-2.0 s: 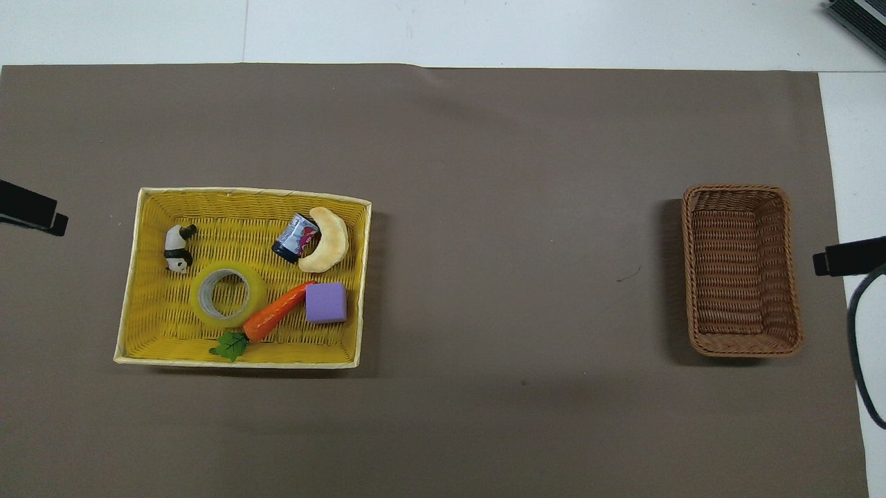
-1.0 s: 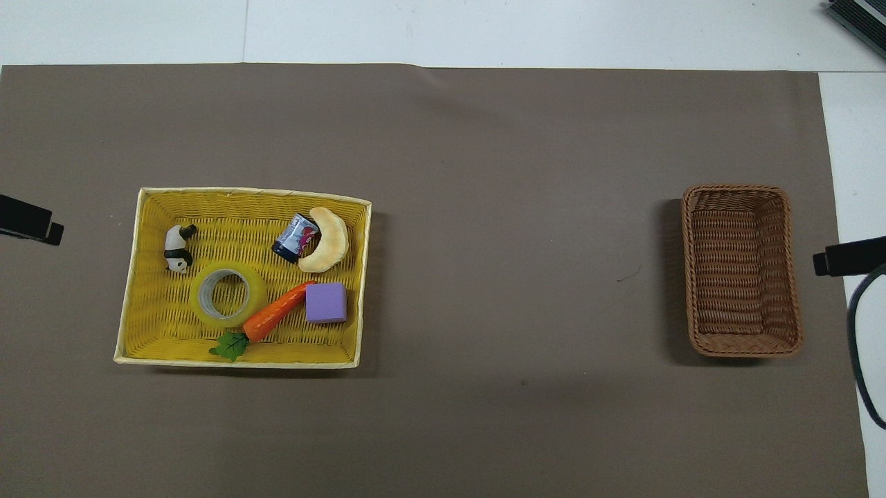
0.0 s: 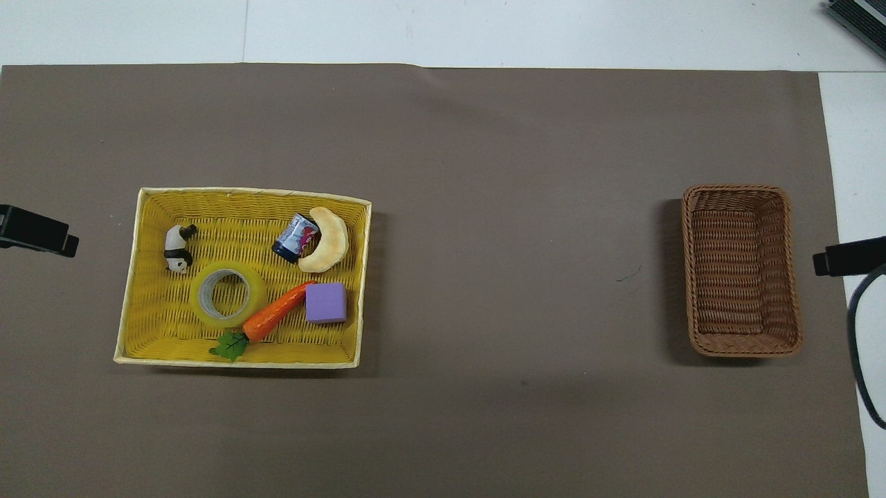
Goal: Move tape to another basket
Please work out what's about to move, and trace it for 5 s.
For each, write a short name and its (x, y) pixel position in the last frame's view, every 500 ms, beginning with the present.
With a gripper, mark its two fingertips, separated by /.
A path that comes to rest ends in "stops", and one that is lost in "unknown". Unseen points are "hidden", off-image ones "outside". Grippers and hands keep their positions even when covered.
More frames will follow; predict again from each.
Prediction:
yellow tape roll: (228, 293) (228, 293) (228, 293) (228, 293) (228, 293) (229, 294) (232, 299) (214, 273) (154, 254) (97, 252) (90, 303)
robot's left gripper: (66, 245)/outside (118, 257)/(39, 248) (156, 268)/(88, 262) (165, 277)/(104, 276) (220, 287)/(167, 289) (226, 301)/(193, 302) (212, 299)/(199, 300) (186, 271)/(173, 273) (125, 254)/(110, 256) (79, 263)/(61, 265) (74, 311)/(55, 313)

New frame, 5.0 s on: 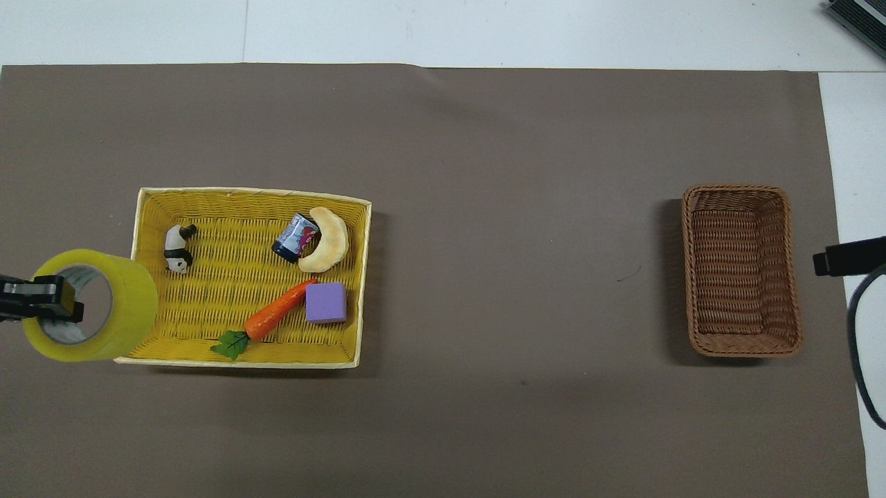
yellow tape roll: (90, 304) (102, 299) (155, 294) (288, 290) (421, 296) (464, 301) (496, 300) (567, 266) (619, 249) (729, 234) (767, 231)
robot's left gripper: (74, 311)/(56, 314) (86, 305)/(67, 308) (203, 298)/(185, 302) (336, 303)/(321, 308) (433, 309)/(418, 314) (478, 307)/(463, 312) (490, 303)/(475, 308) (510, 273)/(460, 298) (438, 240)/(387, 276) (322, 240)/(263, 264) (181, 230)/(118, 236)
robot's right gripper: outside/(825, 263) outside/(824, 264) (836, 269)/(758, 282) (684, 274)/(624, 290) (564, 285)/(510, 285) (545, 287)/(494, 289) (527, 288)/(503, 287) (556, 260)/(556, 260) (671, 239)/(671, 239) (757, 245)/(757, 245) (771, 237)/(771, 237)

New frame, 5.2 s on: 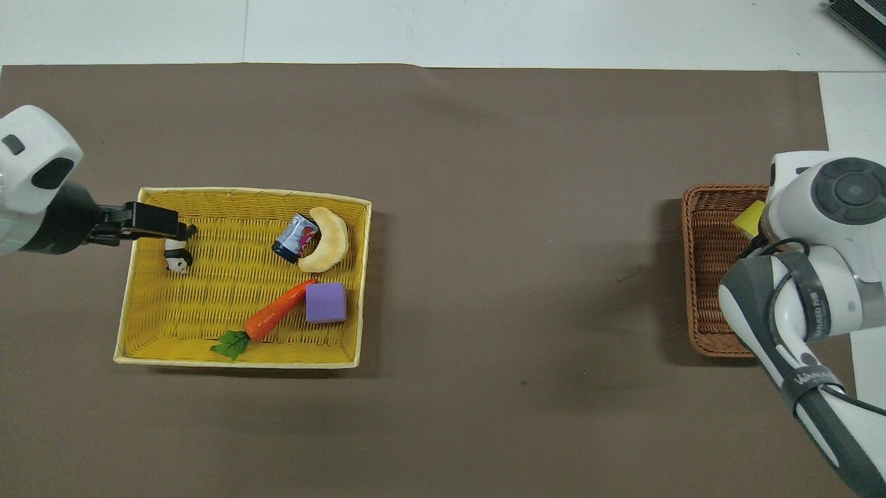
yellow tape roll: (766, 232) (754, 244) (743, 255) (735, 264) (730, 271) stops
robot's left gripper: (146, 237)/(79, 239) (113, 233)/(37, 231) (86, 232)/(4, 229) stops
robot's right gripper: (767, 241)/(767, 241) (748, 255)/(746, 257) (765, 246)/(727, 272) (757, 259)/(705, 278) (794, 248)/(726, 253) (882, 256)/(806, 244) outside/(817, 240) outside/(857, 258) outside/(847, 261) outside/(846, 273) outside/(837, 283)

